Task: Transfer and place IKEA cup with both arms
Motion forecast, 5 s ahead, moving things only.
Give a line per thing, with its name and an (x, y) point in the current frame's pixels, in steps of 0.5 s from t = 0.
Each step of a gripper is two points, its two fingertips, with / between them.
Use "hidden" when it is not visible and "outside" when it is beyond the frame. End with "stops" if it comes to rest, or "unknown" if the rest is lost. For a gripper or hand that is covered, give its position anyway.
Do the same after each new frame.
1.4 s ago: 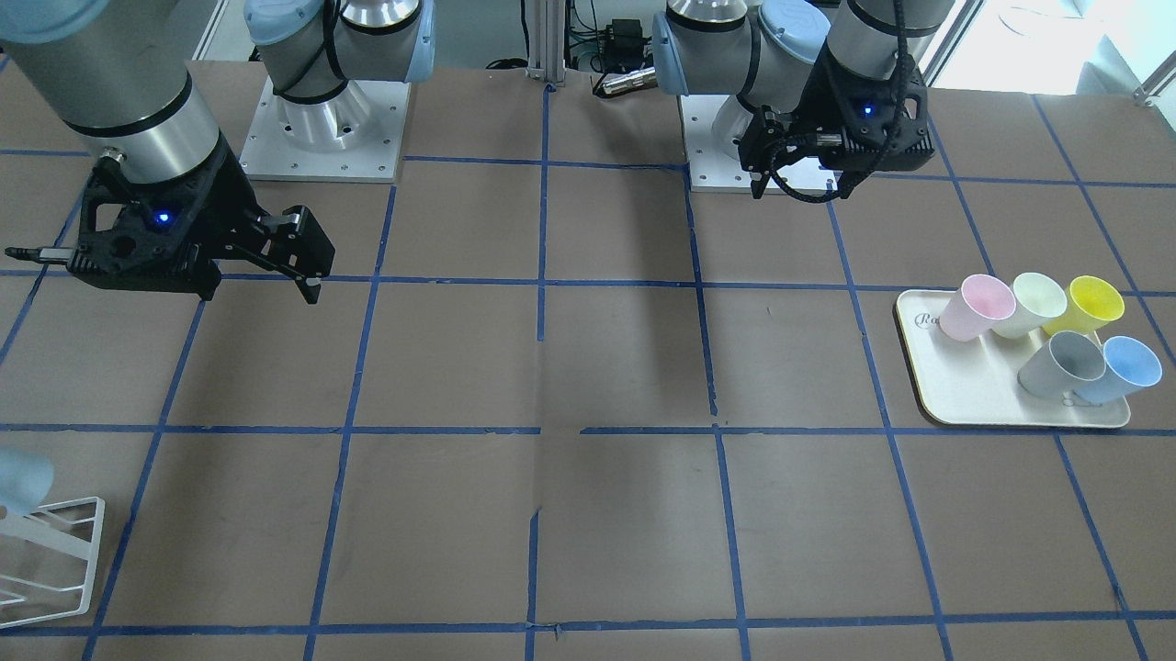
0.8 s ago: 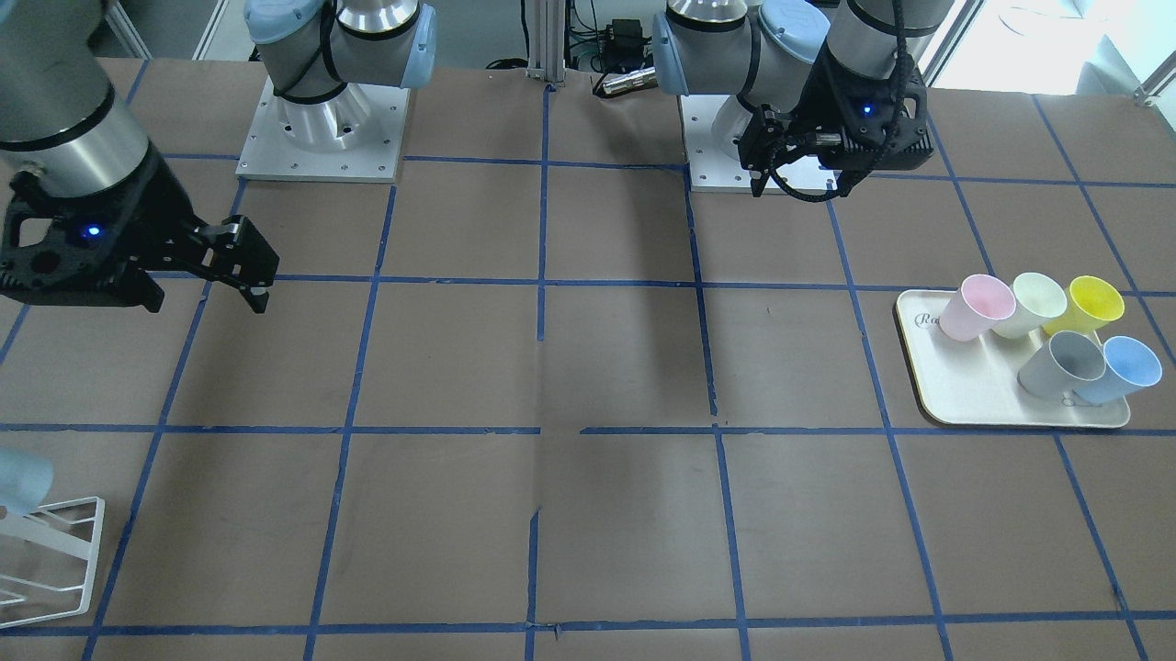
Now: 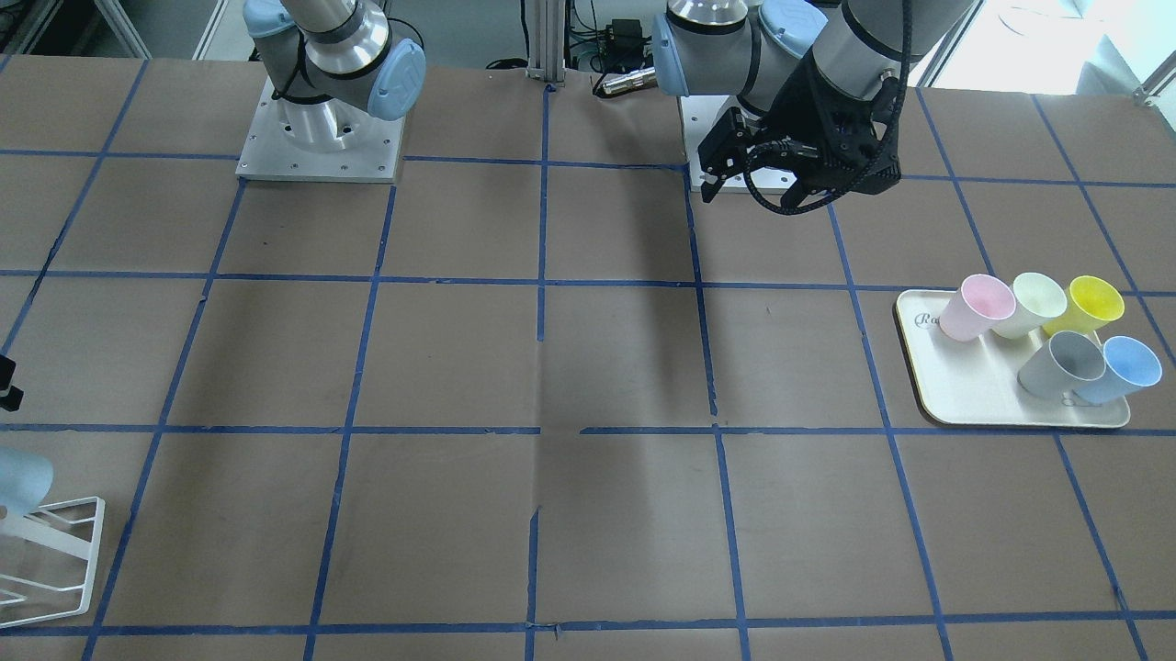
light blue cup: (15, 481) (15, 481) (15, 481) (12, 480) (8, 478) (3, 477) (32, 451) (117, 388) (201, 324) (279, 275) (340, 261)
robot's left gripper: (778, 210)/(706, 199) (674, 199)/(615, 162) (599, 176)/(559, 123) (545, 167)/(536, 111) (502, 176)/(499, 127) (482, 192)/(484, 136) (476, 200)/(486, 141) (463, 186)/(479, 124) (461, 185)/(478, 121) (461, 193)/(480, 130) (460, 203)/(482, 142)
robot's right gripper: (13, 399)/outside (2, 418)/outside (2, 436)/outside (10, 449)/outside (7, 456)/outside outside outside outside (189, 275)/(160, 334) (262, 235)/(255, 306) (330, 230)/(328, 298)

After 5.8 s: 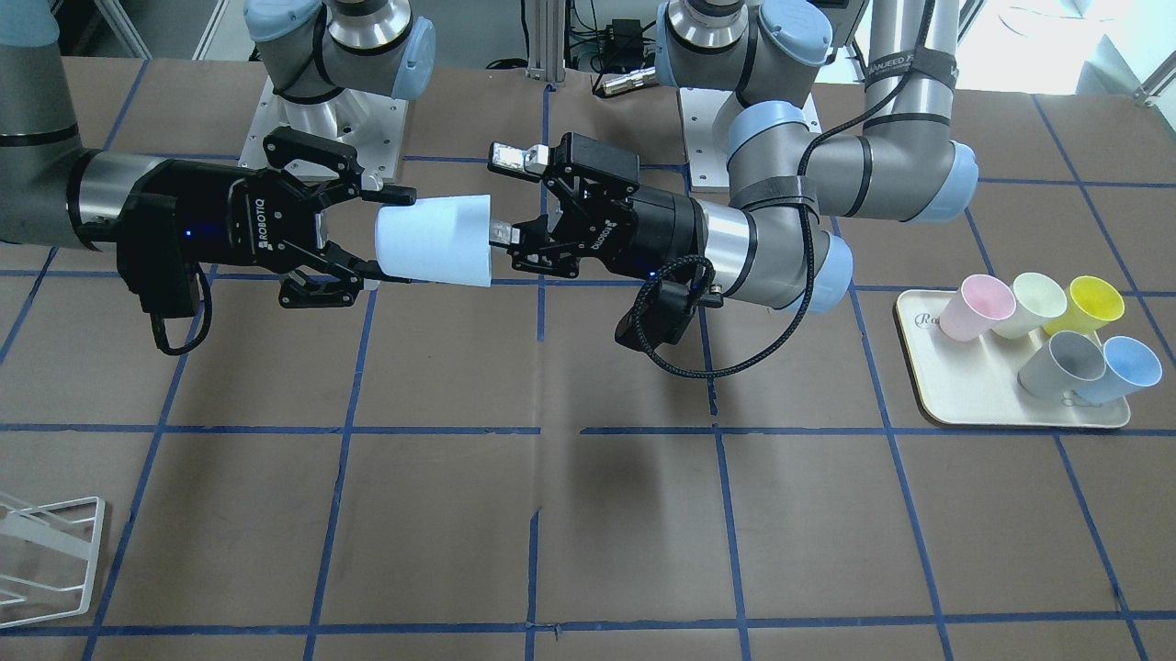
light blue cup: (434, 241) (443, 238) (452, 236) (460, 233) (504, 260) (550, 289) (600, 346) (698, 425) (774, 401) (853, 352) (927, 341)
robot's left gripper: (463, 224)/(485, 160) (459, 219)/(478, 160) (451, 211)/(460, 179) (451, 207)/(454, 198) (457, 198)/(458, 195) (524, 260)/(524, 257) (576, 339)/(576, 338) (665, 442)/(663, 441) (743, 412)/(740, 412) (818, 330)/(815, 330) (917, 329)/(914, 328)
robot's right gripper: (417, 203)/(415, 270) (432, 202)/(430, 268) (452, 206)/(449, 272) (439, 188)/(436, 279) (375, 203)/(368, 294) (306, 225)/(283, 302) (254, 283)/(185, 326) (280, 310)/(184, 320) (272, 324)/(179, 305) (267, 311)/(173, 290) (295, 323)/(200, 305)

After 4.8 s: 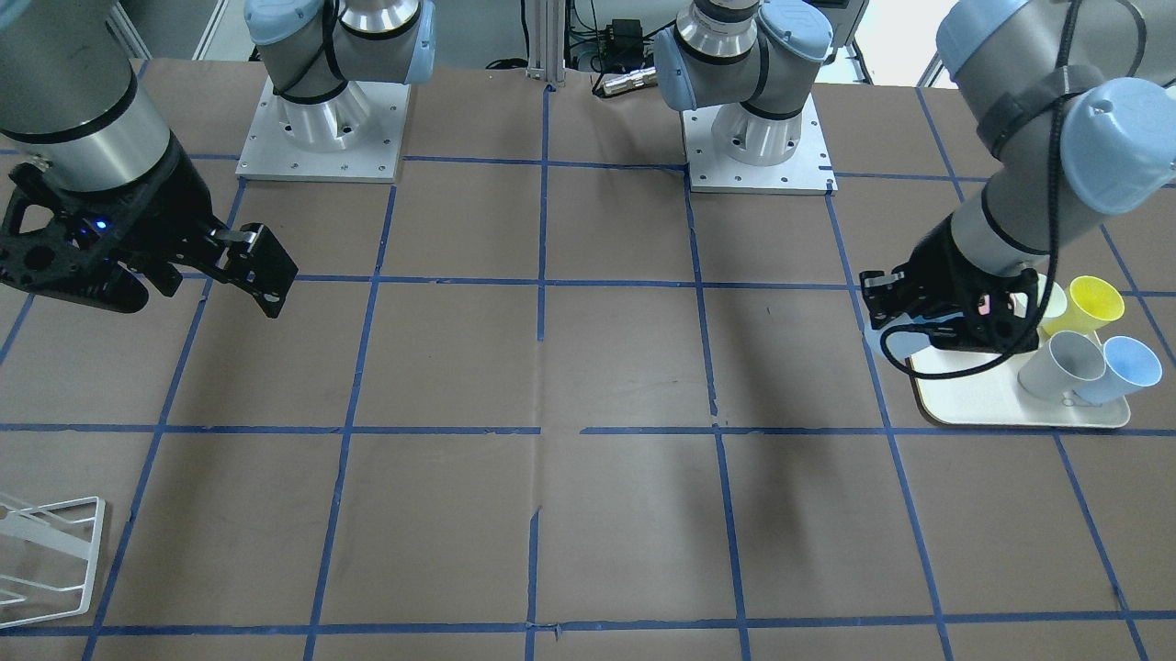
light blue cup: (902, 334) (957, 351) (995, 366) stops
robot's left gripper: (873, 323)/(869, 323) (953, 336)/(950, 335) (978, 358)/(974, 358) (981, 369)/(978, 369) (982, 367)/(979, 367) (979, 366)/(972, 365) (1003, 357)/(952, 348) (992, 339)/(920, 330) (899, 290)/(818, 281) (824, 217)/(742, 206) (825, 197)/(743, 186)
robot's right gripper: (274, 310)/(180, 290) (308, 339)/(214, 323) (311, 340)/(216, 325) (307, 342)/(212, 328) (305, 343)/(210, 327) stops

